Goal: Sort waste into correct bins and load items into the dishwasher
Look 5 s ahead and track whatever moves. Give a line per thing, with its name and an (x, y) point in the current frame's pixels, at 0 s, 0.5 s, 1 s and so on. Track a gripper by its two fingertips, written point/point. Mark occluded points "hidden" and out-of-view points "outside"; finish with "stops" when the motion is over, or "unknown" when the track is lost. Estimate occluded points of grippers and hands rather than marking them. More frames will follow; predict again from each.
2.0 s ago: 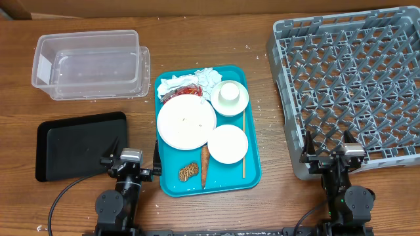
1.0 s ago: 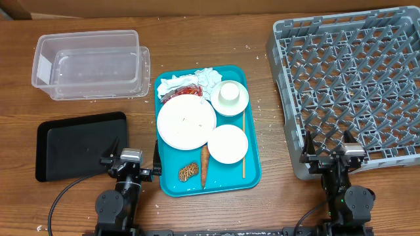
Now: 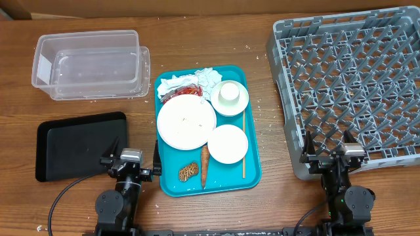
robot's left gripper: (120, 137)/(156, 141) (120, 137)/(156, 141) (120, 137)/(156, 141) (151, 134)/(184, 159) (161, 131)/(188, 155) (172, 132)/(197, 135) (173, 162)/(205, 165) (171, 165)/(202, 169) (175, 163)/(205, 168) (171, 164)/(201, 169) (168, 166)/(198, 172)

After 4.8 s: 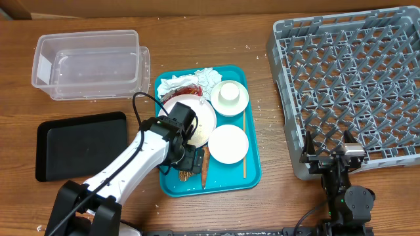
robot's left gripper: (167, 162)/(197, 167) (169, 164)/(199, 171) (174, 164)/(199, 173) (177, 166)/(197, 174) (178, 169)/(193, 175) (175, 156)/(191, 161) (176, 168)/(194, 174) (177, 166)/(195, 172) (170, 167)/(199, 176) (175, 168)/(196, 174) (177, 171)/(194, 176)

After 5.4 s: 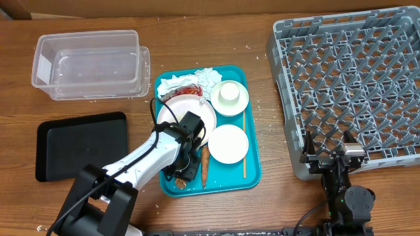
brown textured food piece: (182, 178) (182, 165) hidden hidden hidden hidden (100, 133) (100, 133) (100, 133) (100, 133) hidden
orange carrot: (205, 166) (205, 166) (205, 166) (205, 166) (205, 166) (205, 166) (205, 166) (207, 165) (205, 165) (193, 162) (152, 151)
robot's left gripper: (180, 175)/(189, 177) (182, 165)/(190, 167) (141, 126)/(151, 124) (86, 131)/(100, 122) (117, 130)/(130, 121) (183, 149)/(198, 148) (191, 161)/(206, 162) (196, 161)/(210, 162) (196, 164)/(210, 165) (196, 166)/(203, 167) (181, 156)/(186, 156)

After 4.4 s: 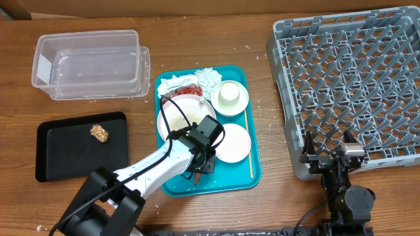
orange carrot: (201, 164) (160, 153) (119, 143) (104, 151) (95, 163) (95, 168) stops
robot's left gripper: (197, 165)/(204, 166) (189, 163)/(194, 164) (122, 141)/(127, 138) (90, 147)/(98, 139) (94, 146)/(114, 130) (161, 122)/(179, 122) (191, 118)/(199, 121) (203, 111)/(203, 111) (216, 118)/(216, 118) (219, 132)/(219, 132) (210, 121)/(216, 125)

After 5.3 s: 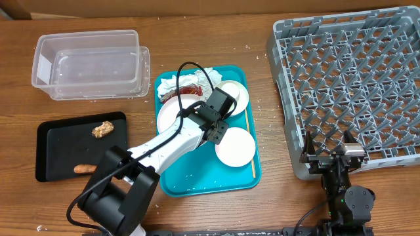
large white plate: (186, 122) (186, 122) (186, 121) (186, 118) (184, 119) (182, 121) (181, 121) (177, 122) (167, 126) (145, 132) (119, 136)
white rice grains: (187, 126) (187, 126) (187, 126) (186, 122) (185, 123) (183, 125) (181, 125) (177, 127) (167, 131) (145, 137) (119, 142)
robot's left gripper: (207, 124)/(217, 129) (209, 127)/(217, 131) (210, 128)/(218, 132) (212, 128)/(213, 128) (208, 132)/(208, 132) (205, 131)/(206, 132) (204, 132)/(204, 132) (203, 131)/(203, 131) (199, 138)/(199, 139) (179, 139)/(179, 139) (150, 130)/(150, 130)

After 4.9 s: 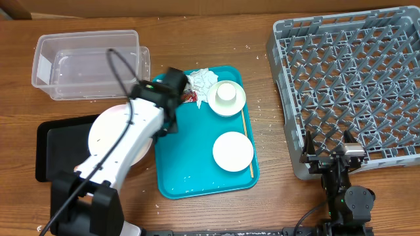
large white plate: (121, 136) (110, 136) (111, 131) (110, 126) (101, 125) (93, 124) (86, 123) (84, 121) (83, 129) (104, 133) (139, 135)
white rice grains: (121, 141) (112, 147) (111, 145) (109, 142) (104, 144) (99, 145) (95, 146) stops
robot's left gripper: (152, 131)/(153, 131) (139, 121)/(139, 121) (134, 115)/(134, 114) (119, 111)/(120, 111) (96, 110)/(96, 110) (89, 108)/(89, 108) (82, 110)/(82, 110) (79, 106)/(79, 106) (85, 115)/(85, 115) (108, 116)/(108, 116) (184, 125)/(184, 125)

